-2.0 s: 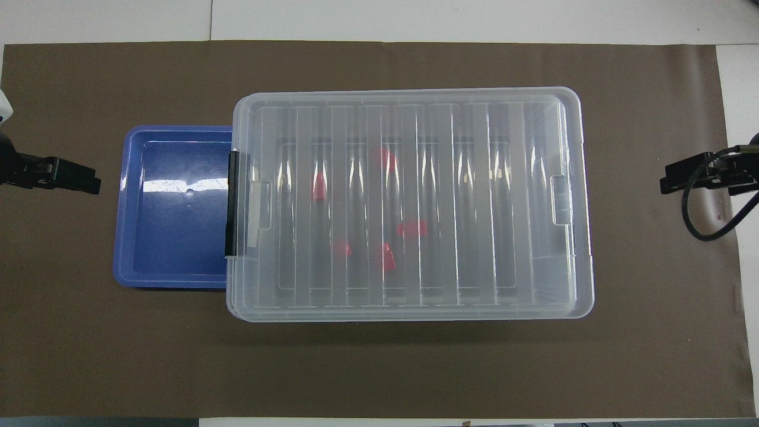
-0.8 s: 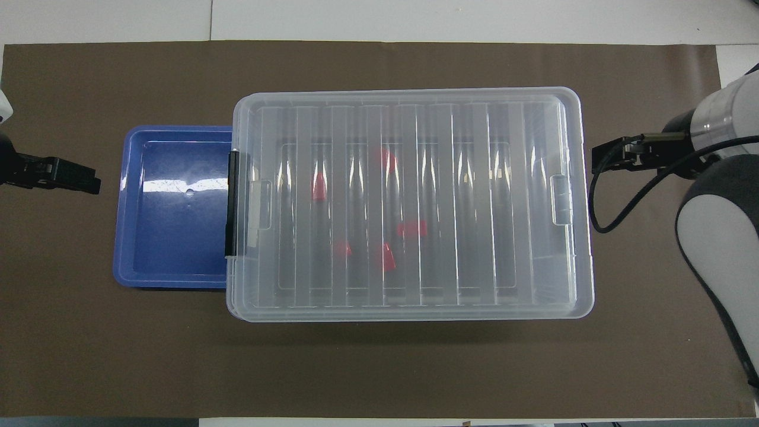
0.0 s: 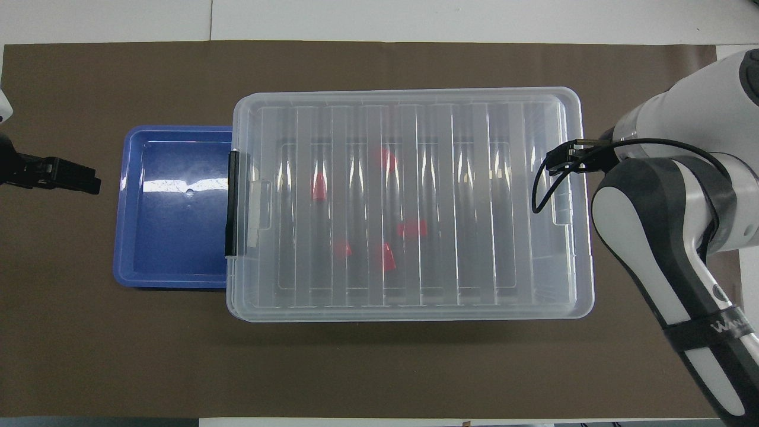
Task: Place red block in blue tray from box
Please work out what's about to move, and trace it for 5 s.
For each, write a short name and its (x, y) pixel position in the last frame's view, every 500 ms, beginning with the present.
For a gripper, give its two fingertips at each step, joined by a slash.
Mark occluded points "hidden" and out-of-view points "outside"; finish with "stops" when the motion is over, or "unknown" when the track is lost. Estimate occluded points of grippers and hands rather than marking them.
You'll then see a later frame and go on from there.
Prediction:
clear plastic box lid: (409, 203) (410, 203) (423, 204) (451, 204) (479, 205) (505, 205) (531, 205) stops
robot's left gripper: (89, 184)/(25, 179) (89, 184)/(25, 179) (90, 184)/(26, 179) (93, 184)/(29, 179) (93, 184)/(29, 179) (101, 182)/(38, 177) (195, 177)/(134, 170) (306, 194)/(253, 191) (332, 188)/(287, 188) (337, 185)/(295, 186) (325, 186)/(302, 187)
robot's right gripper: (605, 173)/(553, 168) (619, 176)/(568, 175) (634, 178)/(585, 179) (661, 177)/(612, 180) (687, 177)/(638, 182) (715, 177)/(665, 184) (750, 177)/(699, 186) (755, 178)/(704, 186) outside/(709, 183) outside/(714, 182) outside/(707, 171)

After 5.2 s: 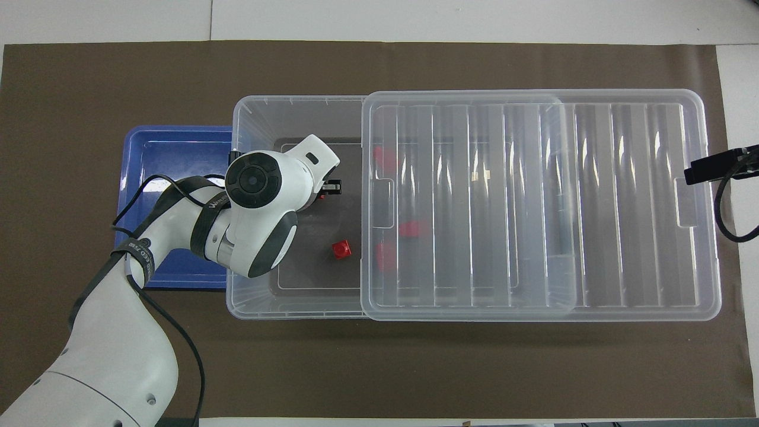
clear plastic box lid: (537, 204) (537, 204) (537, 204) (537, 204) (537, 204) (521, 203) (484, 202) (451, 203) (426, 203) (413, 203) (407, 203)
red block: (319, 186) (292, 183) (193, 182) (172, 193) stops
robot's left gripper: (321, 184)/(306, 185) (295, 181)/(277, 182) (197, 184)/(178, 185) (176, 194)/(159, 195) (175, 193)/(160, 193) (179, 191)/(163, 191) (187, 185)/(143, 184) (153, 180)/(100, 178) (116, 177)/(53, 172) (93, 180)/(28, 176) (92, 180)/(28, 177)
robot's right gripper: (758, 166)/(693, 175) (744, 174)/(682, 177) (757, 171)/(727, 173) outside (724, 188)/(724, 188) (690, 186)/(690, 186) (648, 181)/(648, 181) (620, 180)/(620, 180) (599, 180)/(599, 180) (585, 181)/(585, 181) (583, 182)/(583, 182)

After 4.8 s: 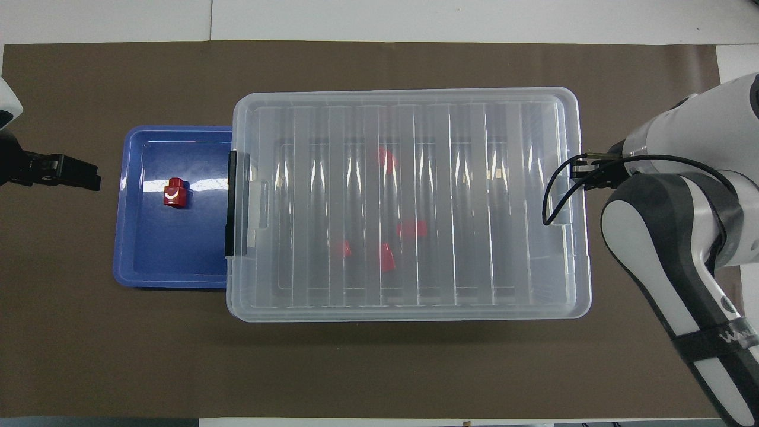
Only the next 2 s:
robot's right gripper: (583, 182)/(583, 182) (582, 181)/(579, 181) (640, 173)/(596, 168) (700, 170)/(639, 163) (705, 183)/(642, 181)

